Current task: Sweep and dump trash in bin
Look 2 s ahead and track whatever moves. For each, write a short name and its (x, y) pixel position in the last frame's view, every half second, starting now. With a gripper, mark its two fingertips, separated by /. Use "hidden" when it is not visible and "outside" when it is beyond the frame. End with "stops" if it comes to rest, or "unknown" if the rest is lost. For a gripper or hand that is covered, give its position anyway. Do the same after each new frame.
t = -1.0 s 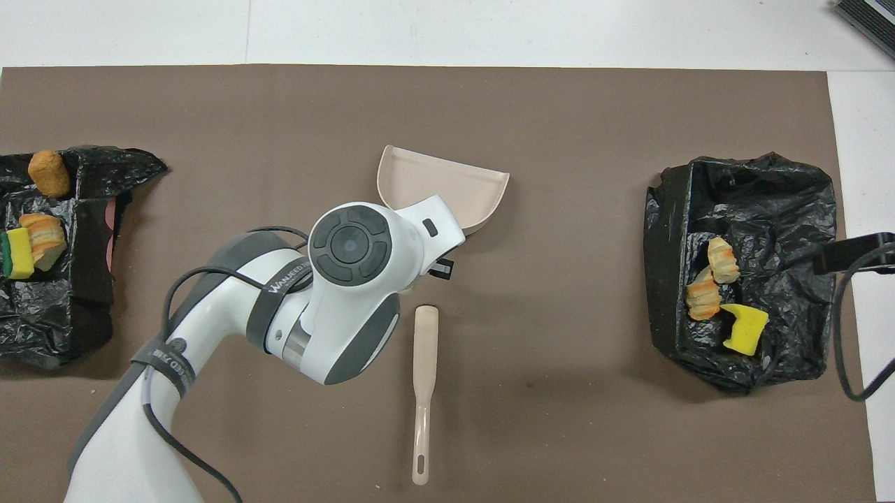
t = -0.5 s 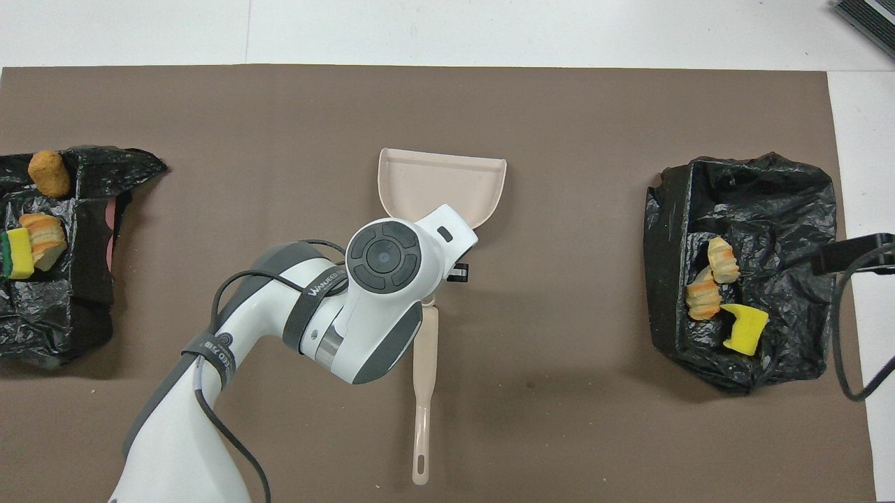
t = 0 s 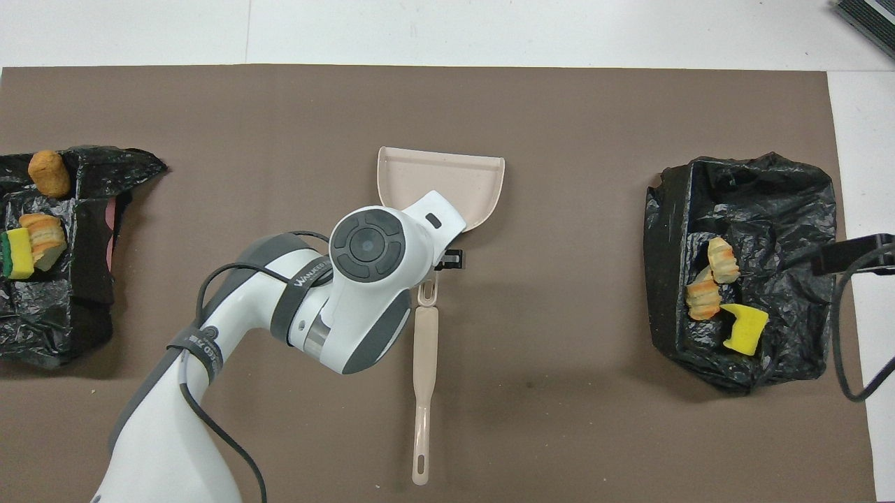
robot's left gripper: (442, 252)/(391, 252) (368, 210)/(314, 210) (267, 193)/(207, 188) (149, 197)/(84, 200) (90, 231)/(18, 238)

